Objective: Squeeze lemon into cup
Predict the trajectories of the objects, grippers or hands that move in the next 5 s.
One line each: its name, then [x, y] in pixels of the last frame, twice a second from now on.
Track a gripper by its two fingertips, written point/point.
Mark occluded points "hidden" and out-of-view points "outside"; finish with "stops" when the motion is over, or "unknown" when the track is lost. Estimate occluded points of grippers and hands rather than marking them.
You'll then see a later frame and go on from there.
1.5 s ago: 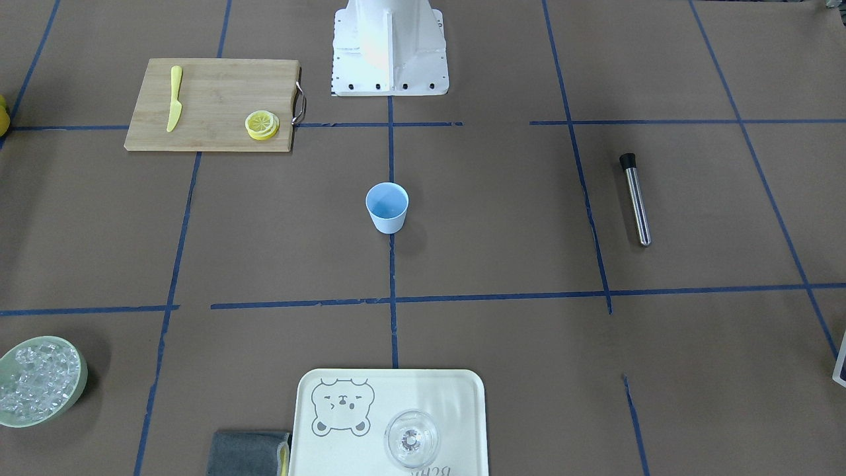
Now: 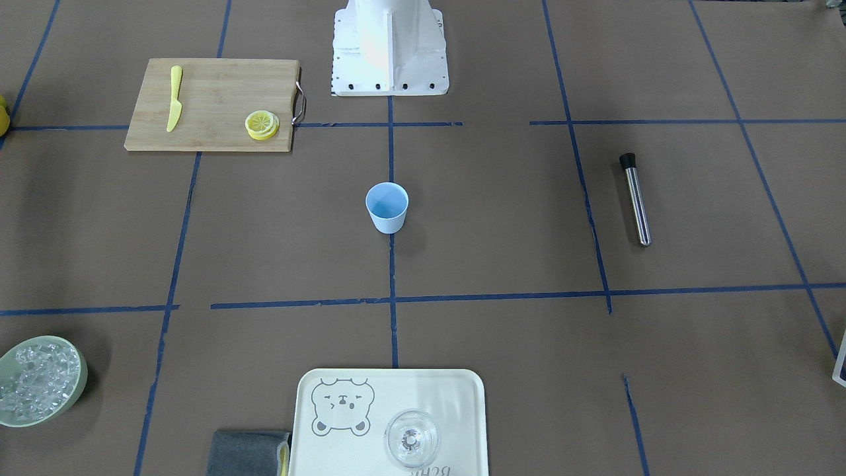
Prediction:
robot's left gripper: outside outside outside/[814, 200] [830, 216]/[779, 207] stops
robot's right gripper: outside [89, 224]/[33, 227] [205, 181]/[154, 182] [269, 144]/[224, 146] [280, 125]/[238, 129] stops

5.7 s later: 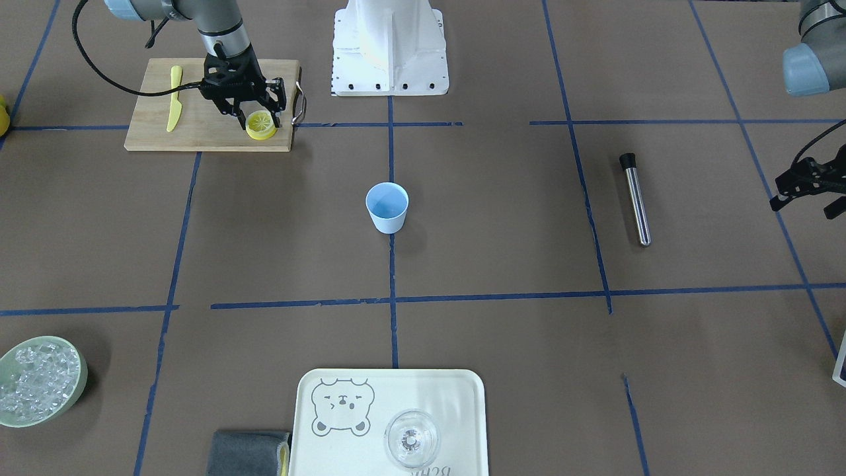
yellow lemon slice: [259, 122] [260, 122] [260, 123] [261, 123] [262, 121] [263, 118] [265, 115] [289, 128] [341, 160] [393, 193] [388, 195]
robot's right gripper: [276, 127]/[247, 129] [275, 127]/[248, 129] [274, 127]/[248, 129] [274, 124]/[253, 126] [274, 124]/[252, 126] [272, 126]/[250, 128] [269, 116]/[246, 118] [311, 122]/[286, 124] [373, 161]/[347, 161] [409, 193]/[382, 192] [406, 198]/[376, 197]

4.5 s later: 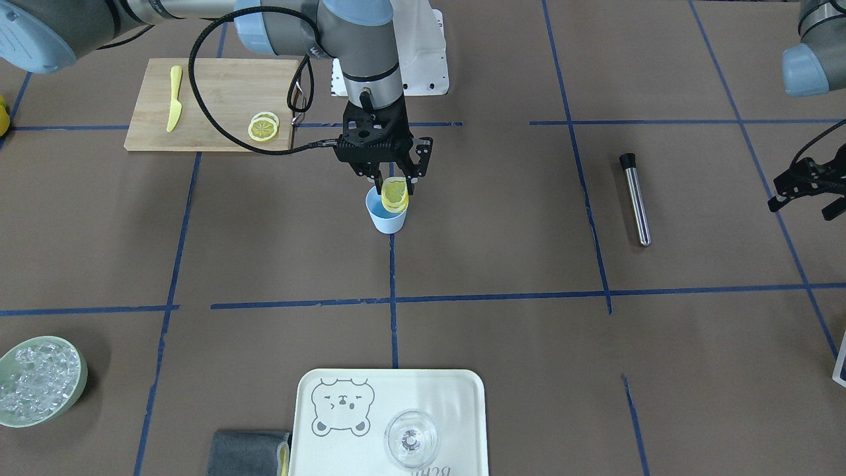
yellow lemon slice: [394, 193] [388, 195] [385, 193] [385, 193] [386, 202] [387, 211] stops
robot's left gripper: [823, 217]/[772, 208] [823, 216]/[772, 207] [823, 216]/[772, 207] [823, 216]/[771, 207] [822, 218]/[771, 209] [769, 217]/[722, 213] [705, 208]/[661, 204] [677, 201]/[632, 199] [666, 208]/[623, 206] [662, 214]/[620, 213] [665, 215]/[623, 214]
robot's right gripper: [409, 193]/[382, 193] [405, 198]/[376, 197] [401, 195]/[371, 193] [404, 193]/[370, 191] [409, 189]/[361, 186] [335, 191]/[281, 191] [220, 212]/[158, 218] [111, 214]/[44, 225] [97, 213]/[30, 225] stops

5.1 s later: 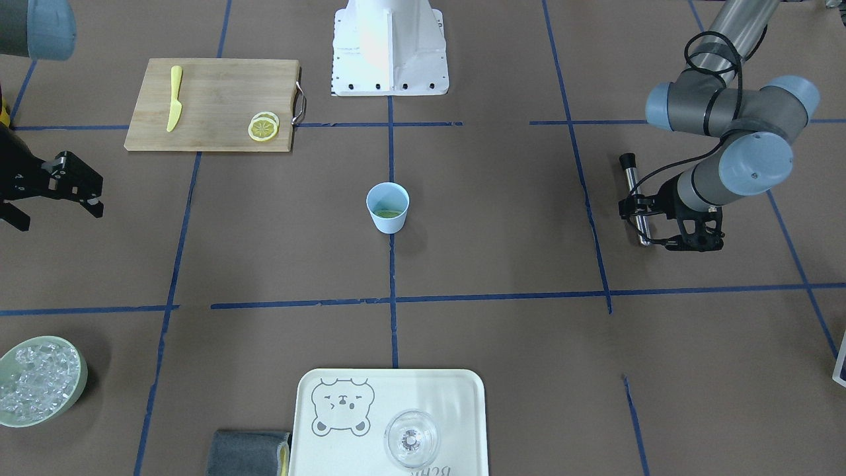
steel muddler with black tip: [636, 198] [636, 198] [637, 198] [637, 196] [629, 192] [611, 187] [593, 181] [557, 168] [516, 150] [505, 145] [494, 141]
robot's left gripper: [665, 215]/[623, 215] [657, 217]/[627, 216] [650, 217]/[630, 217] [645, 216]/[632, 216] [651, 207]/[636, 206] [669, 204]/[651, 203] [660, 193]/[640, 192] [568, 175]/[551, 175] [526, 152]/[508, 148] [517, 151]/[499, 145] [513, 130]/[494, 123]

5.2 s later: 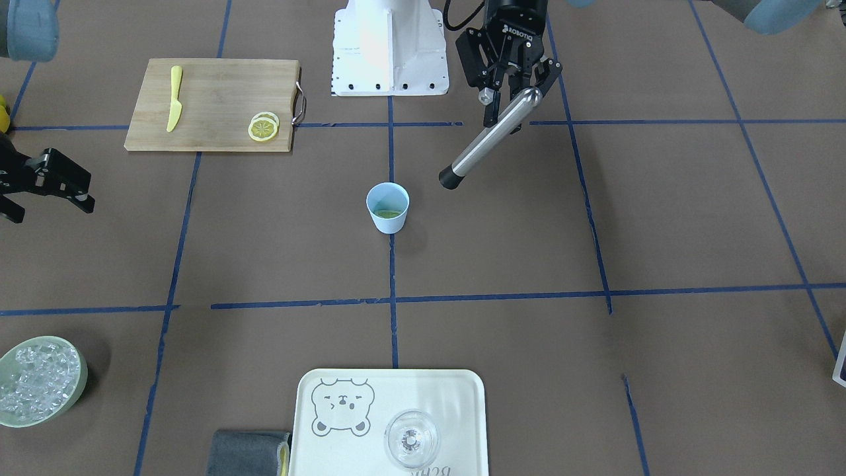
steel muddler with black tip: [490, 139] [465, 154] [439, 160] [412, 161] [397, 170] [390, 176] [388, 181] [389, 189] [387, 181] [384, 164] [380, 147]
robot's left gripper: [510, 132]/[491, 126] [485, 150]/[466, 146] [448, 154]/[429, 150] [418, 155]/[400, 150] [407, 164]/[390, 159] [395, 169]/[378, 164] [395, 174]/[379, 170] [396, 185]/[380, 181] [397, 188]/[382, 184] [390, 173]/[374, 168] [389, 143]/[372, 136]
robot's right gripper: [88, 208]/[23, 217] [21, 205]/outside outside outside stops

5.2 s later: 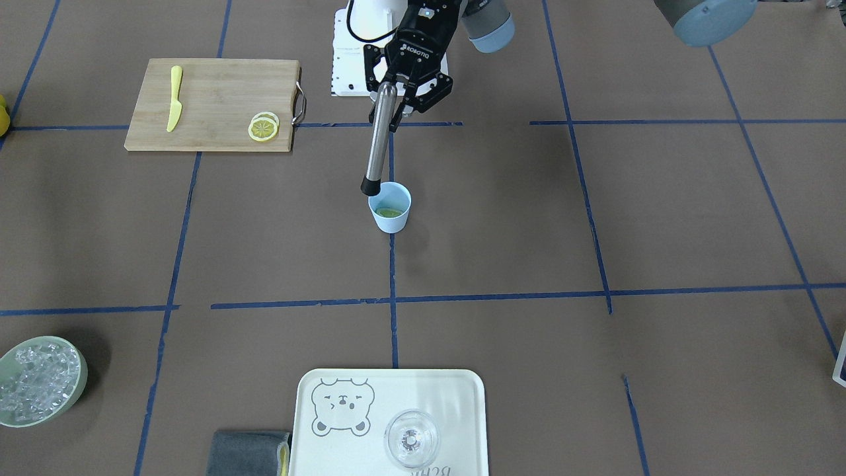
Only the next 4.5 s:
steel muddler with black tip: [378, 140] [408, 145] [493, 156] [609, 171] [655, 164] [673, 148] [673, 155] [668, 167] [661, 181] [654, 196]
robot's left gripper: [388, 129]/[371, 122] [406, 120]/[388, 111] [486, 161]/[469, 151] [628, 184]/[607, 173] [673, 160]/[651, 153] [687, 156]/[667, 152] [703, 169]/[685, 169] [691, 188]/[675, 188] [662, 195]/[648, 195] [662, 212]/[648, 212]

